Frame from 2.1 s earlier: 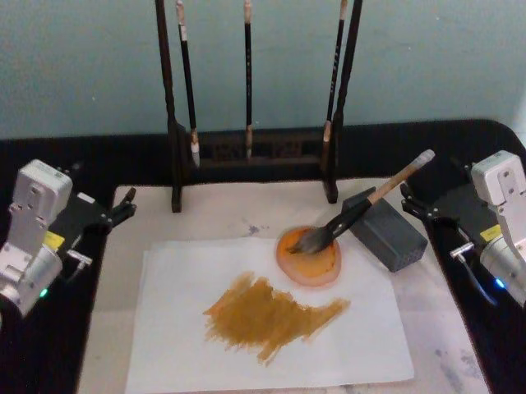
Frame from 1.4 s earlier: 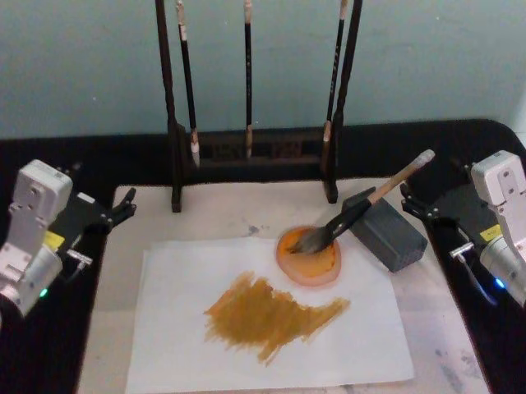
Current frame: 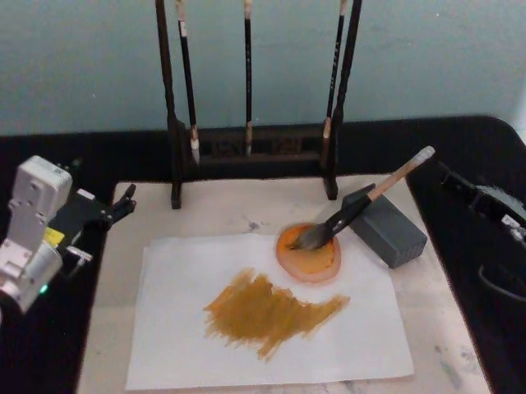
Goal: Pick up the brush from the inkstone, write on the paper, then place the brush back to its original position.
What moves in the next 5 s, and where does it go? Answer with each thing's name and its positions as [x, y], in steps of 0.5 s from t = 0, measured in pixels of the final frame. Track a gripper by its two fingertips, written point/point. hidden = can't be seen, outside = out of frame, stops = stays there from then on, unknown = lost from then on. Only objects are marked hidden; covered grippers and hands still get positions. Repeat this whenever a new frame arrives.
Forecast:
large calligraphy brush with wooden handle: [358, 206] [358, 206] [358, 206] [358, 206] [358, 206] [357, 205] [354, 201] [355, 195] [356, 189] [333, 171] [307, 167]
right gripper: [441, 165]/[445, 183] [437, 165]/[438, 187] [420, 153]/[420, 177] [417, 154]/[414, 174] [417, 158]/[414, 171] [415, 161]/[415, 166] [413, 158]/[414, 164] [413, 150]/[415, 156] [411, 141]/[413, 146] [365, 116]/[371, 116] [317, 118]/[324, 114]

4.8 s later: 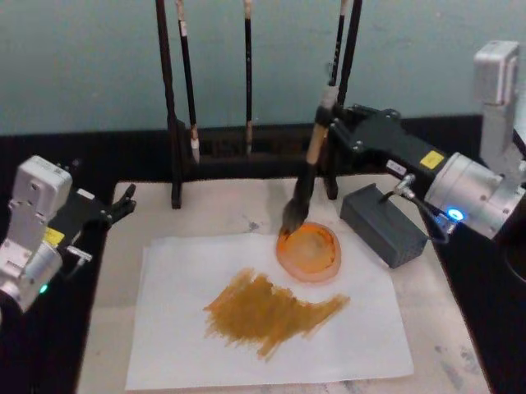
large calligraphy brush with wooden handle: [309, 167] [305, 167] [305, 168] [279, 172] [249, 217] [235, 246] [252, 241] [261, 227] [246, 220] [252, 222] [258, 224]
right gripper: [321, 116]/[328, 112] [311, 121]/[318, 117] [311, 121]/[319, 117] [283, 125]/[291, 119] [247, 174]/[254, 165] [232, 204]/[239, 194] [252, 199]/[259, 189] [261, 184]/[268, 176] [246, 178]/[253, 170] [253, 180]/[260, 173] [260, 182]/[267, 175]

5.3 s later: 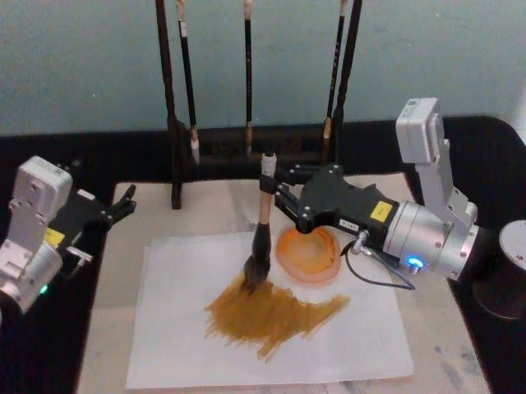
large calligraphy brush with wooden handle: [262, 226] [251, 226] [239, 227] [220, 240] [227, 240] [243, 218] [313, 159] [329, 144] [338, 154] [348, 168] [355, 182]
right gripper: [264, 184]/[271, 176] [252, 184]/[260, 177] [241, 185]/[248, 177] [221, 197]/[228, 188] [227, 198]/[235, 189] [244, 177]/[252, 170] [319, 115]/[328, 110] [337, 100]/[346, 96] [358, 107]/[366, 105] [383, 117]/[390, 118] [402, 129]/[408, 132]

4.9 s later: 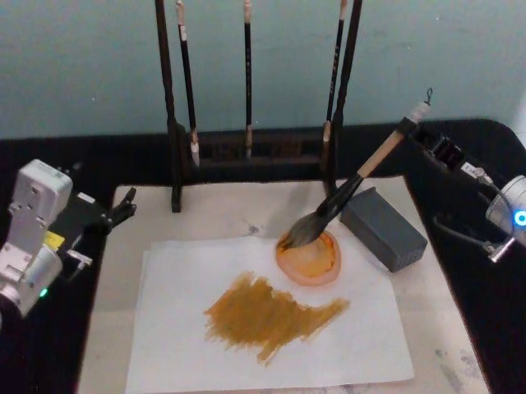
large calligraphy brush with wooden handle: [356, 179] [352, 192] [348, 204] [348, 211] [351, 209] [354, 208] stops
right gripper: [403, 126]/[408, 128] [401, 142]/[406, 146] [400, 159]/[403, 164] [400, 167]/[402, 172] [404, 166]/[406, 171] [408, 164]/[410, 170] [413, 163]/[413, 169] [413, 157]/[416, 176] [418, 157]/[421, 177] [425, 157]/[428, 177] [420, 138]/[449, 142]

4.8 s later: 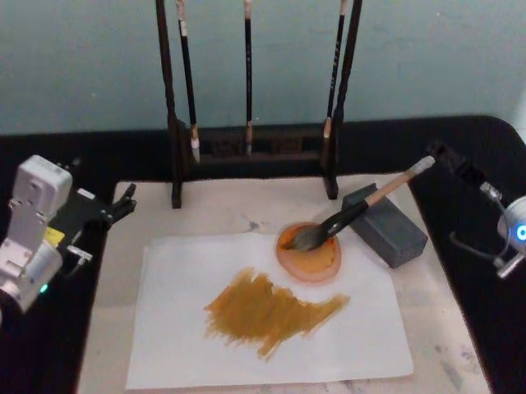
right gripper: [431, 147]/[441, 161] [403, 126]/[460, 113] [377, 175]/[432, 164] stops

